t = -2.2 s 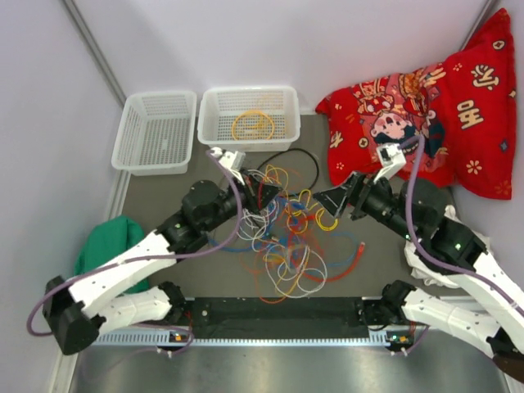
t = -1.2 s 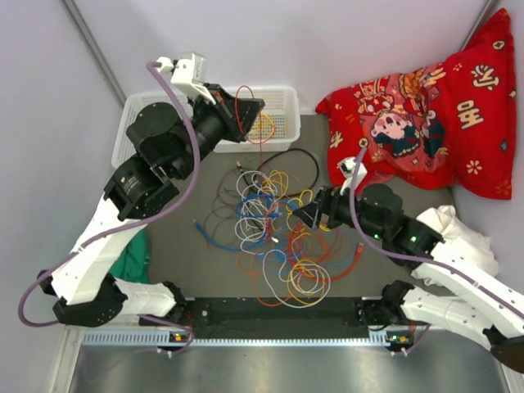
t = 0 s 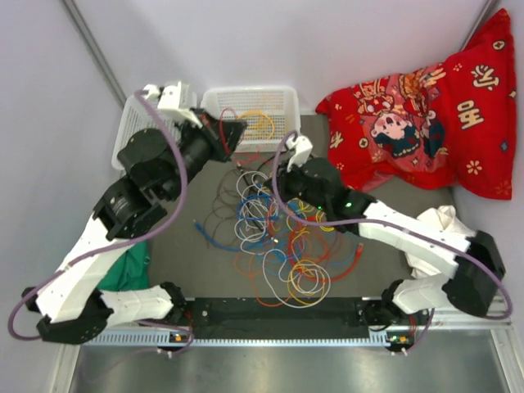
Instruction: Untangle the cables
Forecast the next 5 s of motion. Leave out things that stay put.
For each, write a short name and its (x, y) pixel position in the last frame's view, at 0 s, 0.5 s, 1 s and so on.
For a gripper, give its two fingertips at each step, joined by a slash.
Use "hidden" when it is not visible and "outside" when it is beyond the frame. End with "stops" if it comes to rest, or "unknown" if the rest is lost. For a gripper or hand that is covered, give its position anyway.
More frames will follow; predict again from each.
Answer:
thin red cable: (241, 145) (341, 160) (367, 192) (309, 201) (310, 204) (315, 207) (321, 209) (318, 209) (308, 209) (295, 208) (258, 175)
robot's left gripper: (244, 121)/(244, 121) (215, 190)/(241, 190) (229, 175)/(249, 182) (262, 168)/(280, 185) (282, 165)/(296, 185) (268, 166)/(282, 186) (290, 180)/(302, 197) (297, 177)/(306, 196) (295, 179)/(302, 198) (304, 187)/(304, 187) (256, 128)/(256, 128)
robot's right gripper: (264, 182)/(264, 182) (327, 101)/(327, 101) (314, 127)/(314, 127) (291, 161)/(291, 161) (282, 173)/(282, 173) (288, 170)/(288, 170) (283, 173)/(283, 173) (280, 177)/(280, 177) (280, 178)/(280, 178) (271, 184)/(290, 173) (310, 177)/(342, 173)

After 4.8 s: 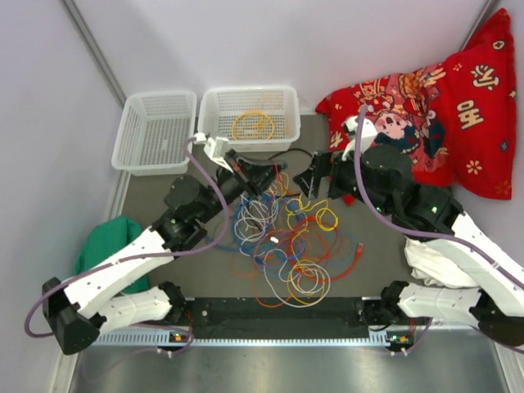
thin red cable: (274, 206) (233, 131) (198, 93) (163, 77) (157, 88) (150, 72) (144, 76) (149, 76) (150, 111) (158, 126) (162, 140)
robot's left gripper: (285, 162)/(285, 162) (212, 95)/(212, 95) (158, 66)/(158, 66) (116, 35)/(116, 35) (106, 47)/(106, 47) (96, 18)/(96, 18) (92, 20)/(92, 20) (99, 29)/(99, 29) (116, 61)/(116, 61) (136, 110)/(136, 110) (123, 135)/(123, 135)
robot's right gripper: (295, 177)/(325, 170) (314, 184)/(346, 180) (308, 188)/(339, 182) (300, 187)/(331, 179) (294, 184)/(325, 177) (293, 185)/(323, 178) (295, 184)/(325, 178) (294, 187)/(324, 181) (291, 187)/(321, 181) (292, 194)/(321, 188) (293, 195)/(322, 189)

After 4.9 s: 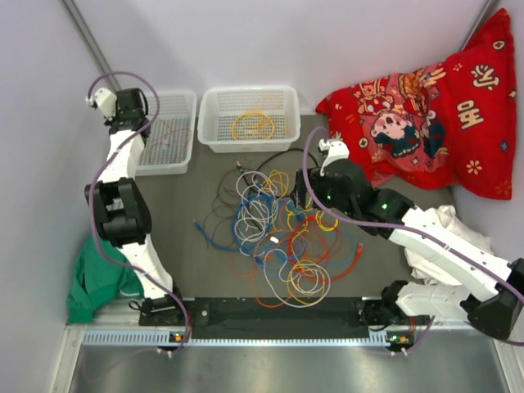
thin red cable: (165, 138) (152, 149) stops
thin orange cable: (289, 269) (289, 269) (289, 269) (289, 269) (289, 269) (287, 264) (294, 242) (295, 241) (295, 234) (296, 221) (293, 193)
yellow cable: (305, 278) (305, 278) (305, 278) (305, 278) (305, 278) (305, 274) (312, 249) (315, 250) (316, 253) stops
robot's left gripper: (126, 130)/(126, 130) (120, 139)/(128, 127) (168, 139)/(186, 124) (224, 191)/(244, 186) (223, 203)/(241, 198) (220, 202)/(237, 199) (247, 191)/(262, 192) (279, 173)/(287, 182) (316, 201)/(318, 206) (307, 148)/(307, 148) (297, 117)/(297, 117)
robot's right gripper: (292, 194)/(321, 189) (294, 197)/(323, 191) (295, 204)/(323, 199) (294, 228)/(319, 224) (285, 246)/(308, 242) (287, 214)/(287, 214) (309, 185)/(309, 185) (313, 192)/(313, 192) (311, 194)/(311, 194) (318, 195)/(343, 187) (308, 198)/(326, 187)

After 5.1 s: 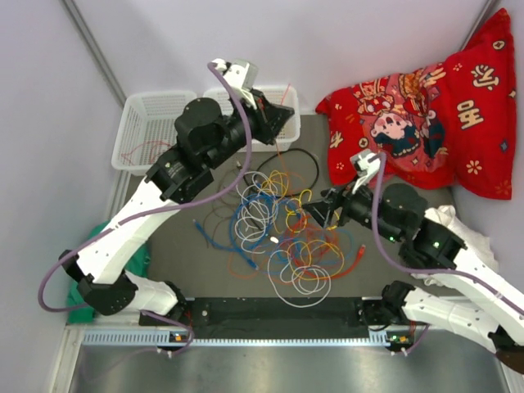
thin orange cable: (292, 188) (291, 182) (308, 211) (354, 213) (314, 205) (308, 208) (303, 211) (272, 176) (198, 81) (189, 104) (187, 123)
robot's left gripper: (293, 110)/(293, 110) (290, 103)/(290, 103) (258, 145)/(267, 146) (250, 174)/(272, 178) (276, 166)/(289, 184) (299, 172)/(306, 191) (322, 188)/(322, 188) (272, 132)/(272, 132) (191, 50)/(191, 50) (152, 57)/(152, 57) (124, 53)/(124, 53)
robot's right gripper: (302, 203)/(319, 193) (289, 213)/(295, 210) (309, 161)/(309, 161) (324, 140)/(324, 140) (310, 151)/(310, 151) (302, 159)/(302, 159) (295, 170)/(302, 167) (318, 174)/(348, 167) (324, 185)/(355, 180) (307, 191)/(337, 183) (300, 194)/(329, 186)

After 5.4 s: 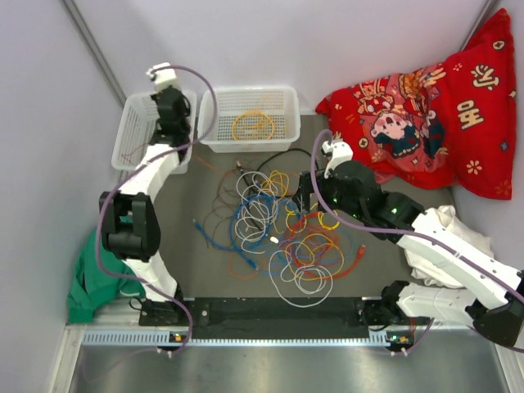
thin orange cable: (185, 139) (157, 82) (152, 91) (143, 98) (129, 117) (152, 126) (164, 136) (165, 145) (165, 149) stops
thin orange cable: (257, 253) (257, 253) (257, 253) (257, 253) (257, 253) (257, 253) (257, 253) (257, 253) (257, 253) (259, 251) (284, 218)
robot's left gripper: (168, 96)/(168, 96) (143, 52)/(143, 52) (131, 45)/(131, 45) (124, 73)/(124, 73) (101, 92)/(101, 92) (136, 106)/(136, 106) (154, 116)/(154, 116) (153, 129)/(171, 111) (219, 154)/(243, 144) (237, 196)/(261, 192) (228, 190)/(253, 188)
robot's right gripper: (294, 197)/(322, 189) (294, 198)/(322, 191) (295, 198)/(322, 191) (295, 202)/(322, 195) (293, 202)/(321, 196) (293, 205)/(319, 198) (293, 207)/(320, 200) (293, 207)/(320, 200) (294, 220)/(321, 215) (292, 227)/(304, 225) (295, 164)/(295, 164)

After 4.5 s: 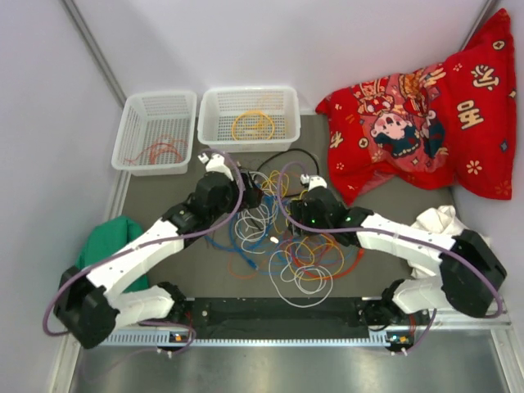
thin orange cable: (257, 253) (282, 220) (311, 190) (303, 191) (296, 192) (281, 171) (219, 98) (176, 79) (156, 106) (159, 131) (159, 146)
robot's left gripper: (238, 197)/(262, 193) (228, 191)/(253, 188) (228, 171)/(249, 177) (264, 161)/(278, 181) (296, 169)/(306, 190) (301, 161)/(301, 161) (203, 65)/(203, 65) (164, 58)/(164, 58) (140, 74)/(140, 74) (122, 84)/(147, 72) (186, 109)/(216, 100)
robot's right gripper: (290, 227)/(306, 224) (293, 171)/(293, 171) (316, 151)/(316, 151) (302, 162)/(302, 162) (296, 167)/(296, 167) (287, 173)/(310, 165) (314, 173)/(342, 166) (298, 182)/(327, 174) (292, 191)/(319, 183) (290, 191)/(318, 183) (295, 206)/(322, 201)

